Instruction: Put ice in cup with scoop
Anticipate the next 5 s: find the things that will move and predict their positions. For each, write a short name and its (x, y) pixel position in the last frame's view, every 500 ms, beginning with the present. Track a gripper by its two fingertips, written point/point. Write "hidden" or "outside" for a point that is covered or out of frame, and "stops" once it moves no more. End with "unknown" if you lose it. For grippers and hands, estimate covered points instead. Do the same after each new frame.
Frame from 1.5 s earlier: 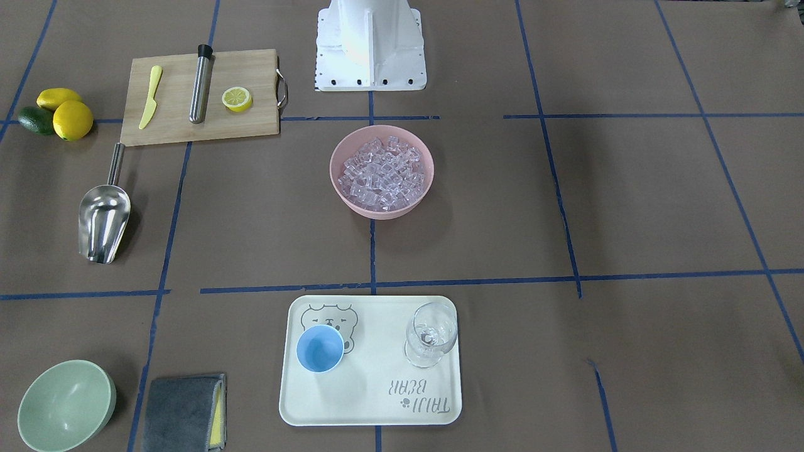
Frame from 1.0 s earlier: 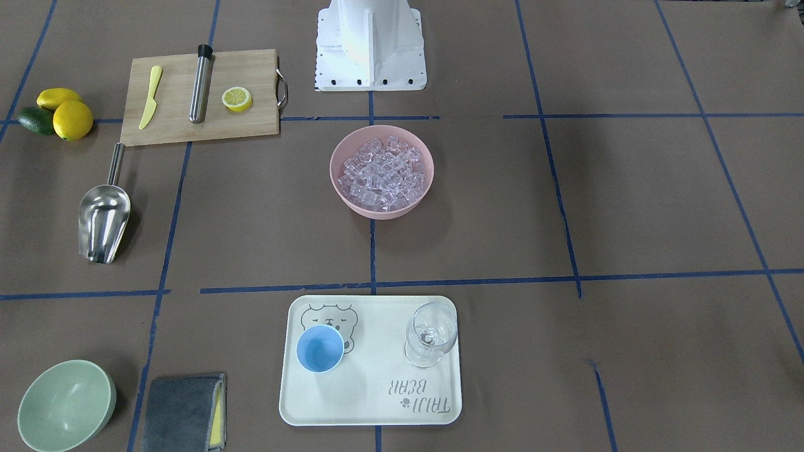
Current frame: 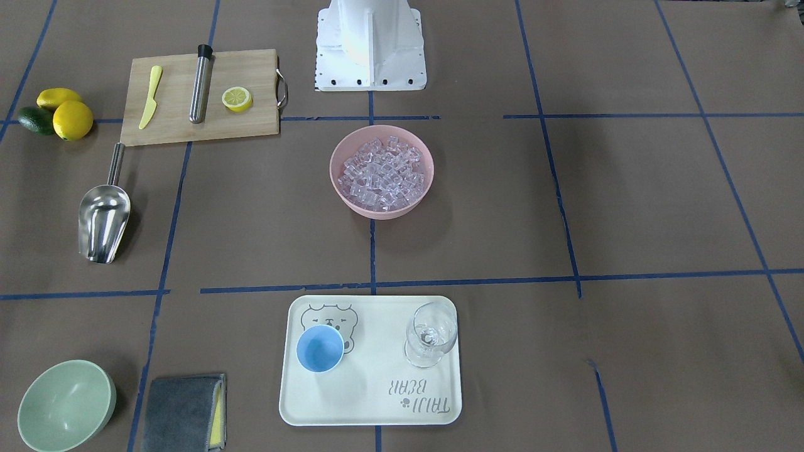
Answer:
metal scoop: (106, 216) (106, 216) (106, 216) (106, 216) (106, 216) (106, 216) (106, 216) (107, 216) (133, 207) (177, 191) (220, 176)
robot's left gripper: outside outside outside outside outside outside outside outside outside outside outside/(764, 170)
robot's right gripper: outside (70, 175)/(28, 185) (110, 159)/(67, 167) (115, 153)/(72, 160) (132, 154)/(88, 161) (141, 156)/(98, 162) (146, 164)/(103, 170) (137, 170)/(113, 173) (135, 169)/(125, 170) (153, 153)/(143, 156) (201, 138)/(192, 143)

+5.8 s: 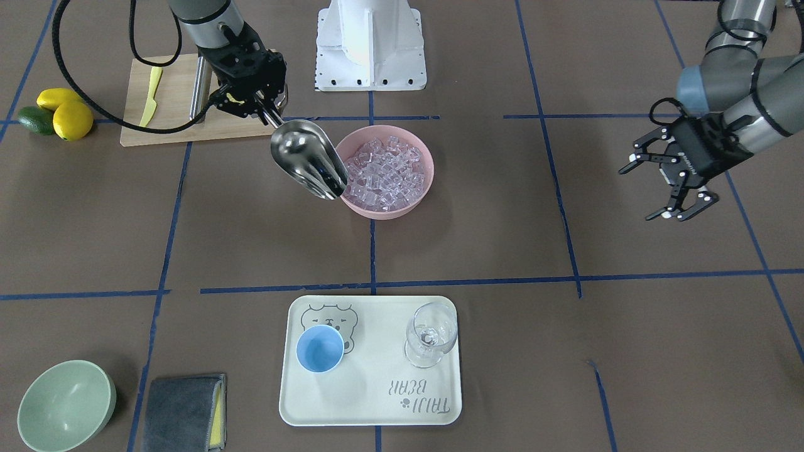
metal scoop: (303, 152) (308, 143) (313, 135) (318, 132) (322, 136) (327, 139) (327, 139) (328, 140) (331, 142) (336, 141) (341, 141)
robot's left gripper: (632, 218)/(609, 176) (516, 222)/(506, 180) (473, 215)/(468, 175) (464, 209)/(460, 170) (460, 208)/(456, 169) stops
robot's right gripper: (278, 115)/(269, 121) (274, 105)/(266, 112) (267, 98)/(259, 104) (268, 97)/(261, 104) (273, 97)/(266, 105) (273, 100)/(267, 107) (282, 103)/(277, 111) (279, 103)/(273, 112) (284, 108)/(279, 116) (288, 107)/(283, 116) (291, 112)/(287, 120)

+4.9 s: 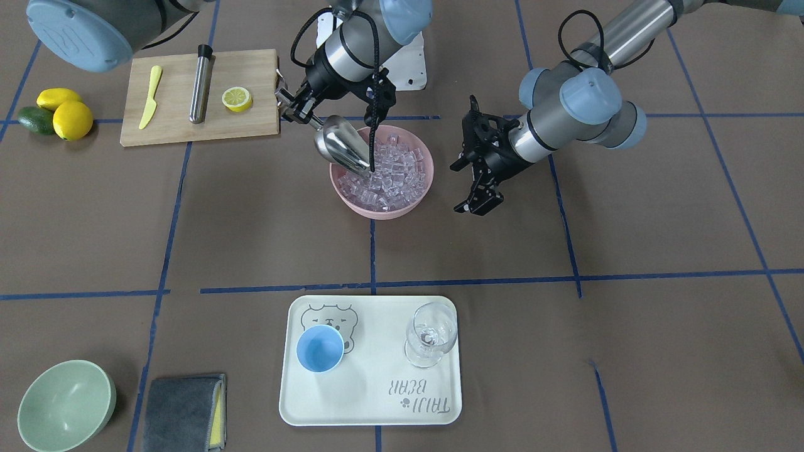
metal scoop: (340, 141) (344, 146) (347, 151) (347, 155) (346, 159) (350, 164) (356, 166) (361, 167) (360, 162) (354, 163) (330, 189)
clear ice cubes: (378, 173) (379, 173) (379, 172) (379, 172) (378, 172) (380, 173) (383, 173) (384, 173) (378, 167) (366, 168) (340, 197)
robot's right gripper: (291, 110)/(287, 118) (297, 126)/(293, 134) (298, 135)/(295, 143) (300, 142)/(296, 150) (297, 148)/(293, 156) (302, 151)/(298, 159) (306, 156)/(303, 165) (307, 157)/(304, 166) (306, 154)/(302, 163) (304, 148)/(301, 157) (282, 149)/(276, 157)

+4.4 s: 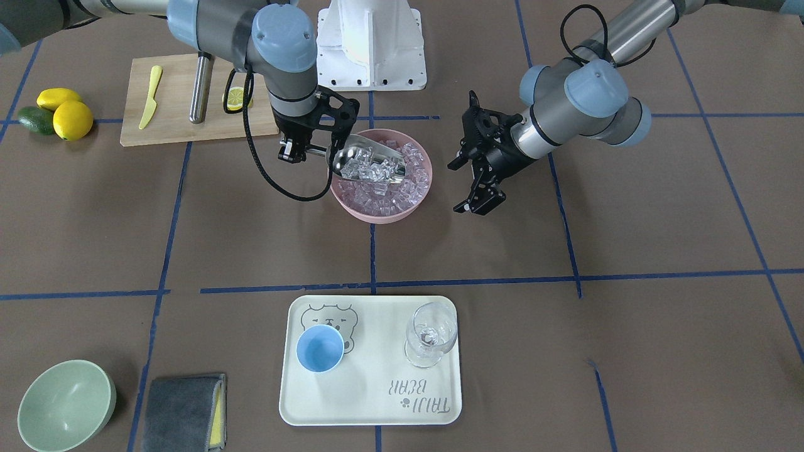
metal scoop: (359, 157) (335, 183) (312, 209) (293, 236) (288, 265) (285, 287) (284, 297) (283, 306) (281, 310) (279, 313) (273, 309)
clear ice cubes: (372, 162) (346, 190) (320, 219) (299, 247) (294, 275) (290, 297) (290, 306) (290, 315) (291, 320) (293, 325) (305, 336)
robot's right gripper: (305, 150)/(302, 158) (288, 147)/(282, 155) (267, 163)/(259, 170) (261, 189)/(251, 196) (260, 214)/(249, 220) (254, 229)/(243, 235) (244, 245)/(233, 252) (236, 246)/(226, 254) (226, 244)/(216, 253) (223, 244)/(212, 253) (213, 243)/(203, 252)

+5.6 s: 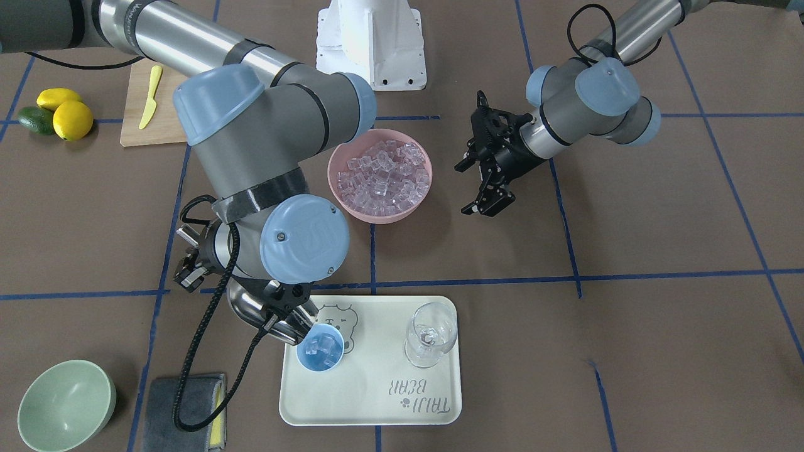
metal scoop: (266, 305) (267, 303) (269, 303) (222, 279) (163, 249) (105, 220) (103, 215) (113, 215) (120, 212) stops
robot's left gripper: (464, 213)/(457, 173) (464, 213)/(457, 173) (463, 213)/(456, 173) (464, 213)/(457, 173) (465, 214)/(458, 174) (469, 217)/(461, 177) (474, 220)/(465, 180) (479, 224)/(469, 183) stops
robot's right gripper: (205, 242)/(194, 253) (200, 242)/(190, 253) (207, 241)/(197, 251) (191, 235)/(179, 242) (147, 190)/(133, 193) (118, 162)/(105, 163) (118, 165)/(107, 166) (142, 172)/(132, 173) (146, 168)/(136, 169) stops

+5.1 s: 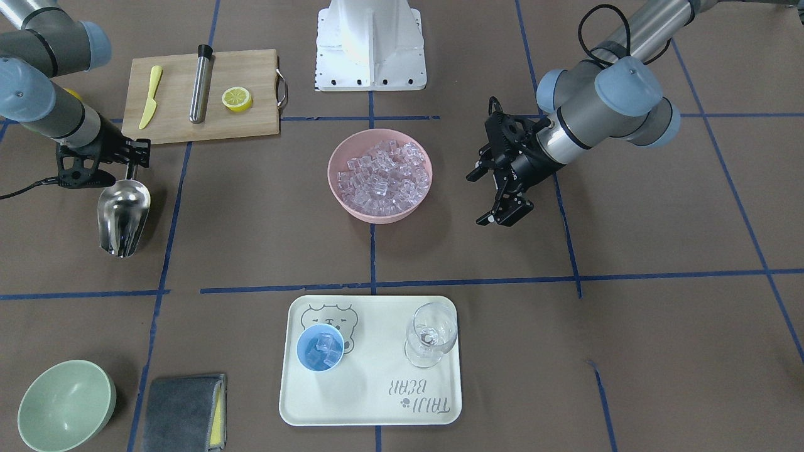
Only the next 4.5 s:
robot's left gripper: (479, 224)/(469, 184) (479, 224)/(469, 183) (479, 224)/(469, 184) (481, 225)/(471, 184) (543, 234)/(525, 194) (691, 253)/(650, 217) outside/(757, 219) outside/(776, 212) outside/(801, 200) outside/(798, 178)
robot's right gripper: (147, 164)/(138, 165) (147, 166)/(138, 166) (153, 166)/(133, 167) (162, 161)/(121, 164) (140, 167)/(96, 170) (79, 182)/(32, 186) (14, 194)/outside outside outside outside

